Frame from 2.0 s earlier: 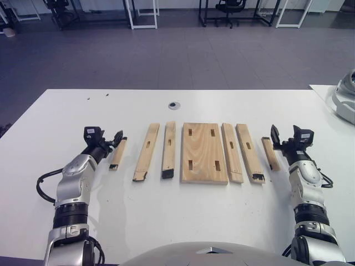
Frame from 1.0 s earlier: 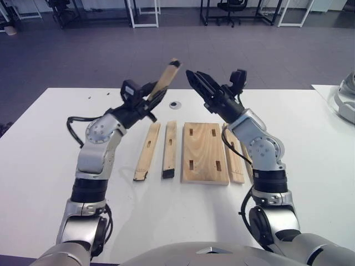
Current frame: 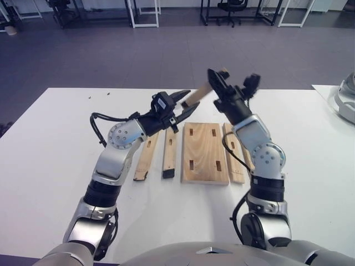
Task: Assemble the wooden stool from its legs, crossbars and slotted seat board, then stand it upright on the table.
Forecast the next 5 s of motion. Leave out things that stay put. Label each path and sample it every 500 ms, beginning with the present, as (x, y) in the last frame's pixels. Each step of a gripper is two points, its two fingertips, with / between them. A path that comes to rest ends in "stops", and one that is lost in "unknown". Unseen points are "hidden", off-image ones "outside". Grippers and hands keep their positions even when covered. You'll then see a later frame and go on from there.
short wooden crossbar: (205, 89) (248, 134) (247, 133) (243, 132) (241, 132) (240, 133) (240, 134) (220, 93) (208, 95) (206, 101) (195, 113)
slotted wooden leg: (232, 152) (232, 152) (233, 152) (235, 152) (235, 152) (235, 151) (234, 151) (207, 100) (188, 98) (187, 104) (174, 116)
left gripper: (191, 90)/(200, 102) (146, 85)/(166, 95) (139, 87)/(158, 94) (140, 89)/(159, 95) (139, 89)/(158, 96) (138, 89)/(157, 96) (140, 91)/(159, 98) (174, 66)/(178, 65) (178, 68)/(184, 66) (174, 79)/(180, 76) (160, 92)/(169, 90)
right gripper: (209, 69)/(214, 71) (250, 120)/(256, 121) (249, 118)/(254, 120) (242, 120)/(249, 120) (234, 132)/(246, 131) (227, 145)/(243, 142) (230, 156)/(243, 153) (211, 115)/(223, 104) (196, 116)/(210, 103) (197, 123)/(209, 109) (200, 142)/(210, 127)

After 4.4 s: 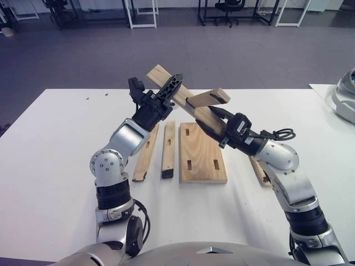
short wooden crossbar: (208, 98) (197, 110) (187, 122) (176, 135) (187, 141) (204, 145) (216, 146) (216, 146) (216, 146) (218, 148) (219, 149)
slotted wooden leg: (189, 101) (176, 113) (164, 125) (151, 137) (159, 137) (175, 139) (186, 142) (186, 142) (186, 142) (187, 142) (189, 144)
slotted wooden leg: (169, 150) (168, 149) (166, 149) (164, 149) (165, 148) (164, 148) (164, 147) (164, 147) (164, 147) (172, 112) (198, 115)
slotted wooden seat board: (201, 153) (197, 153) (194, 154) (190, 154) (192, 153) (199, 152) (205, 152) (205, 152) (205, 152) (208, 154) (209, 155)
left gripper: (177, 76)/(182, 74) (163, 90)/(171, 87) (149, 103)/(160, 100) (135, 117)/(149, 114) (149, 117)/(167, 115) (172, 103)/(194, 102) (173, 108)/(192, 110) (158, 140)/(173, 146) (156, 152)/(169, 159) (158, 124)/(172, 130) (147, 116)/(163, 122)
right gripper: (196, 120)/(209, 106) (200, 139)/(210, 123) (204, 157)/(211, 141) (207, 176)/(212, 158) (208, 169)/(215, 152) (223, 150)/(232, 135) (239, 132)/(252, 119) (236, 130)/(250, 118) (233, 132)/(247, 121) (242, 105)/(258, 98) (253, 104)/(267, 101)

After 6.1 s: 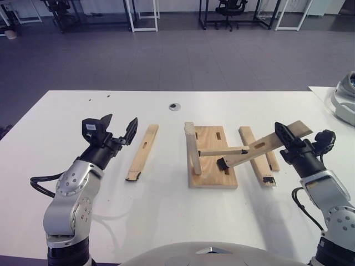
short wooden crossbar: (224, 151) (224, 151) (228, 151) (229, 151) (230, 151) (227, 150) (229, 150) (226, 152) (219, 156) (215, 158) (215, 156)
slotted wooden leg: (193, 149) (194, 149) (197, 150) (197, 150) (199, 150) (197, 150) (198, 150) (196, 150) (189, 152) (186, 154) (185, 152)
slotted wooden leg: (264, 146) (266, 148) (267, 143) (263, 142) (262, 146) (259, 144) (261, 144) (259, 146) (254, 151) (249, 154) (248, 152)
left gripper: (112, 114)/(137, 117) (110, 117)/(135, 121) (112, 119)/(137, 123) (120, 119)/(145, 123) (140, 119)/(164, 125) (170, 123)/(192, 136) (154, 119)/(177, 130) (151, 121)/(173, 133) (154, 124)/(174, 133) (165, 70)/(192, 81) (154, 61)/(183, 69)
right gripper: (276, 122)/(282, 125) (276, 124)/(283, 126) (269, 118)/(277, 119) (262, 116)/(272, 117) (248, 134)/(262, 131) (236, 132)/(254, 127) (270, 107)/(286, 103) (293, 95)/(309, 93) (270, 122)/(290, 117) (248, 96)/(261, 92) (271, 76)/(281, 78)

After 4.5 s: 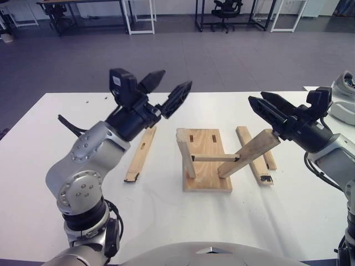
short wooden crossbar: (215, 158) (215, 156) (215, 156) (211, 153) (204, 146) (203, 146) (191, 155) (179, 164) (176, 137) (184, 125) (194, 118)
slotted wooden leg: (186, 154) (185, 152) (185, 152) (182, 148) (176, 138) (175, 141) (163, 145) (157, 144) (180, 118) (198, 111) (214, 111)
slotted wooden leg: (249, 154) (248, 152) (248, 152) (243, 150) (235, 145) (233, 143) (222, 156) (203, 177) (169, 149) (167, 131) (173, 119)
slotted wooden seat board: (205, 160) (205, 158) (205, 158) (201, 156) (195, 152) (196, 151) (194, 158) (196, 170) (201, 167) (201, 164) (201, 163)
left gripper: (165, 70)/(192, 81) (154, 61)/(183, 69) (146, 109)/(173, 112) (145, 122)/(171, 122) (143, 111)/(168, 110) (141, 116)/(164, 119) (135, 127)/(151, 145) (155, 161)/(162, 183) (145, 125)/(154, 143) (146, 112)/(158, 127) (151, 109)/(166, 123)
right gripper: (248, 96)/(261, 92) (271, 76)/(281, 78) (266, 120)/(280, 114) (256, 131)/(275, 121) (245, 123)/(266, 113) (239, 122)/(257, 112) (217, 137)/(226, 121) (221, 145)/(224, 130) (241, 136)/(248, 120) (253, 136)/(263, 124) (261, 140)/(274, 132)

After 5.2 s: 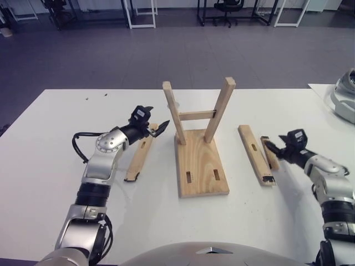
short wooden crossbar: (271, 154) (270, 154) (266, 118) (230, 57) (178, 47) (157, 67) (126, 130) (126, 133) (127, 136) stops
slotted wooden leg: (143, 152) (143, 152) (143, 152) (143, 152) (143, 152) (143, 152) (142, 153) (140, 154) (139, 155) (137, 156) (133, 156)
left gripper: (153, 108)/(169, 121) (147, 106)/(166, 118) (141, 78)/(162, 83) (154, 30)/(170, 25) (168, 21)/(175, 18) (143, 44)/(151, 41) (116, 117)/(121, 114) (117, 120)/(122, 118) (119, 124)/(124, 122) (126, 124)/(131, 123) (126, 128)/(135, 128)
right gripper: (265, 141)/(279, 136) (264, 150)/(278, 147) (261, 122)/(274, 118) (228, 67)/(240, 56) (183, 63)/(196, 46) (196, 81)/(211, 63) (255, 120)/(270, 114) (252, 123)/(267, 118) (250, 126)/(264, 121) stops

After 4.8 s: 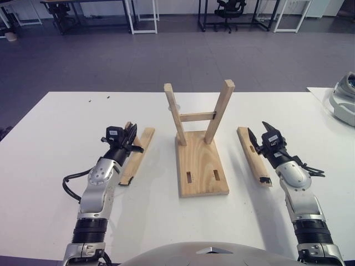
short wooden crossbar: (197, 115) (197, 115) (197, 115) (197, 115) (197, 115) (197, 115) (197, 115) (197, 115) (200, 115) (210, 111) (204, 107)
short wooden crossbar: (134, 137) (123, 136) (123, 136) (121, 136) (148, 31) (170, 52) (246, 149) (242, 146) (235, 145) (228, 149) (226, 142)
slotted wooden leg: (220, 111) (220, 111) (220, 111) (220, 111) (220, 111) (220, 111) (220, 111) (220, 111) (221, 110) (230, 105) (224, 100)
slotted wooden leg: (175, 114) (175, 114) (175, 114) (175, 114) (175, 114) (175, 114) (175, 114) (175, 113) (178, 113) (189, 111) (184, 108)
slotted wooden leg: (137, 156) (127, 155) (127, 155) (126, 152) (184, 42) (199, 59) (263, 158) (262, 155) (259, 149) (258, 141) (255, 133)
slotted wooden seat board: (200, 162) (200, 162) (200, 162) (200, 162) (200, 162) (200, 162) (200, 162) (199, 162) (203, 161) (215, 156) (212, 152)
left gripper: (131, 124)/(136, 124) (118, 135)/(134, 135) (119, 158)/(137, 160) (118, 156)/(131, 159) (153, 60)/(174, 74) (169, 75)/(187, 89) (169, 107)/(191, 129) (166, 107)/(192, 129) (164, 108)/(190, 128) (164, 109)/(190, 129) (155, 98)/(182, 116)
right gripper: (248, 128)/(262, 121) (247, 125)/(261, 118) (246, 129)/(261, 124) (248, 127)/(262, 121) (191, 0)/(202, 1) (212, 2)/(222, 4) (279, 126)/(286, 129) (278, 123)/(286, 127) (271, 117)/(279, 120) (256, 112)/(265, 111) (287, 34)/(308, 31)

